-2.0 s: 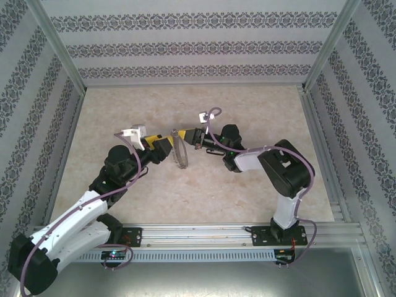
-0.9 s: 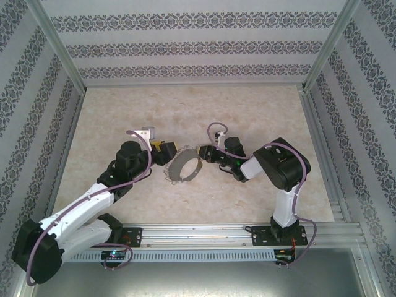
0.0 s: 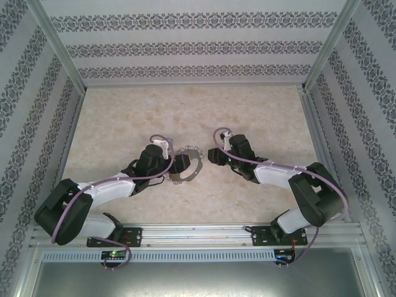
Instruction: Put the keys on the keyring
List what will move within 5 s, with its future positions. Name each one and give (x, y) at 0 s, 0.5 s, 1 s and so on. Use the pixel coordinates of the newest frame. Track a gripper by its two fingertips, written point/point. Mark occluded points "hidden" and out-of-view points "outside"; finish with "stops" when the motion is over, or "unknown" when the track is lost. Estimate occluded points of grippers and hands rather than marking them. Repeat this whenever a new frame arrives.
metal keyring plate with small rings: (184, 165) (185, 165) (186, 160) (186, 158) (185, 158) (184, 158) (184, 158) (184, 156) (184, 155) (193, 150) (200, 148)
robot's left gripper: (178, 159)/(190, 159) (177, 165)/(189, 164) (178, 160)/(191, 160) (180, 143)/(194, 144) (179, 135)/(192, 136) (176, 136)/(190, 137) (176, 136)/(190, 138) (176, 136)/(190, 138) (176, 137)/(190, 138) (178, 138)/(191, 141) (187, 138)/(194, 141)
robot's right gripper: (209, 152)/(216, 152) (213, 154)/(223, 153) (221, 143)/(241, 141) (210, 157)/(220, 156) (204, 161)/(209, 161) (201, 156)/(205, 156) (201, 155)/(204, 156) (202, 156)/(203, 156) (203, 149)/(203, 148) (204, 138)/(204, 138) (202, 138)/(202, 137)

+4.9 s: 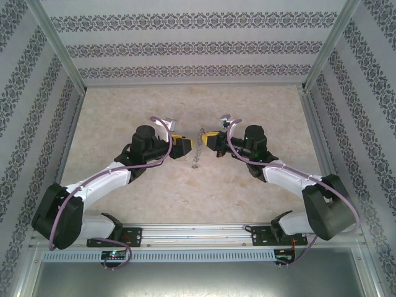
metal keyring plate with small rings: (199, 148) (204, 151) (200, 156) (199, 157) (198, 157) (197, 158) (202, 156) (204, 154) (204, 156) stops
robot's left gripper: (185, 138)/(193, 142) (194, 137)/(198, 140) (196, 136)/(200, 139) (198, 137)/(199, 138) (198, 139)/(198, 139) (195, 139)/(195, 139) (199, 140)/(199, 140) (202, 142)/(202, 142) stops
robot's right gripper: (203, 137)/(203, 137) (201, 140)/(201, 140) (200, 141)/(200, 140) (200, 141)/(200, 140) (200, 140)/(202, 138) (219, 135)/(225, 131) (219, 142)/(225, 138) (213, 148)/(217, 142) (208, 147)/(211, 142) (206, 145)/(208, 140) (205, 143)/(205, 143)

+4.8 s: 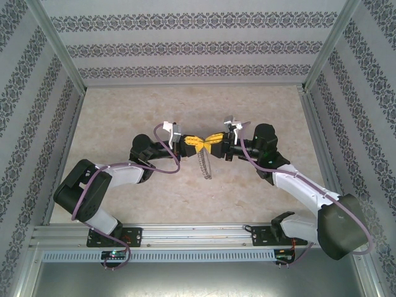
metal keyring plate with small rings: (205, 158) (206, 157) (208, 155) (204, 142) (199, 147) (196, 153) (198, 153) (200, 157) (201, 162) (201, 166) (201, 167)
robot's left gripper: (203, 143)/(203, 144) (203, 140)/(203, 140) (195, 132)/(196, 135) (196, 136)/(198, 139) (197, 134)/(198, 138) (198, 133)/(198, 136) (198, 134)/(198, 134) (200, 143)/(200, 143) (204, 148)/(204, 149) (203, 151)/(203, 151) (204, 152)/(204, 152)
robot's right gripper: (204, 144)/(206, 141) (206, 141)/(206, 141) (208, 136)/(208, 136) (206, 129)/(206, 129) (202, 131)/(202, 131) (201, 132)/(201, 131) (201, 133)/(201, 131) (219, 134)/(223, 128) (212, 152)/(215, 146) (206, 158)/(208, 152) (203, 155)/(204, 151)

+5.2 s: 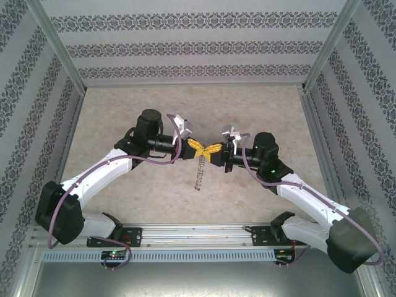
metal keyring plate with small rings: (201, 167) (202, 165) (203, 160) (208, 149) (202, 153) (199, 156) (201, 160) (201, 164) (201, 166) (204, 163) (201, 163)
robot's left gripper: (204, 151)/(204, 152) (201, 141)/(203, 148) (194, 136)/(198, 143) (200, 136)/(201, 142) (202, 135)/(203, 140) (204, 137)/(204, 139) (202, 142)/(202, 142) (203, 147)/(203, 147) (203, 153)/(203, 153) (203, 153)/(203, 153) (203, 147)/(203, 151)
robot's right gripper: (203, 153)/(204, 152) (205, 149)/(205, 149) (208, 144)/(209, 143) (208, 139)/(209, 139) (207, 138)/(207, 138) (206, 139)/(206, 138) (214, 140)/(217, 132) (216, 149)/(219, 142) (209, 156)/(211, 149) (204, 155)/(205, 150) (205, 152)/(205, 151)

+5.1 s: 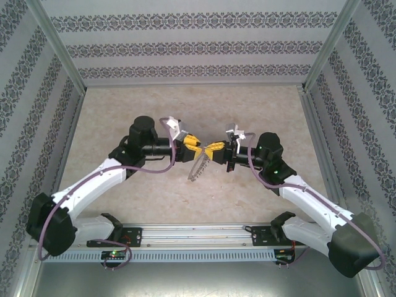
metal keyring plate with small rings: (200, 163) (207, 161) (204, 155) (202, 154) (205, 155) (203, 155) (201, 155) (204, 155) (198, 160) (194, 158) (192, 159)
robot's left gripper: (201, 144)/(202, 151) (197, 138)/(199, 145) (201, 138)/(202, 143) (202, 137)/(203, 142) (204, 137)/(204, 141) (203, 138)/(204, 142) (203, 140)/(203, 141) (205, 141)/(205, 142) (197, 146)/(198, 146) (191, 145)/(191, 145) (189, 146)/(189, 147)
robot's right gripper: (206, 150)/(206, 150) (209, 145)/(209, 145) (209, 140)/(209, 139) (207, 139)/(207, 139) (206, 140)/(206, 139) (206, 139)/(206, 139) (206, 139)/(206, 139) (211, 141)/(215, 133) (235, 142)/(251, 138) (240, 146)/(258, 147) (241, 144)/(255, 148)

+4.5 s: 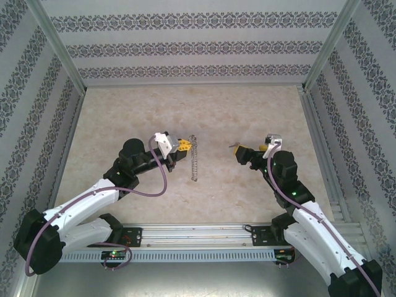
robot's right gripper: (240, 146)/(258, 147) (241, 144)/(255, 148) (237, 139)/(245, 141) (235, 141)/(242, 142) (235, 143)/(241, 144) (237, 143)/(239, 144) (237, 138)/(237, 138) (233, 144)/(241, 144) stops

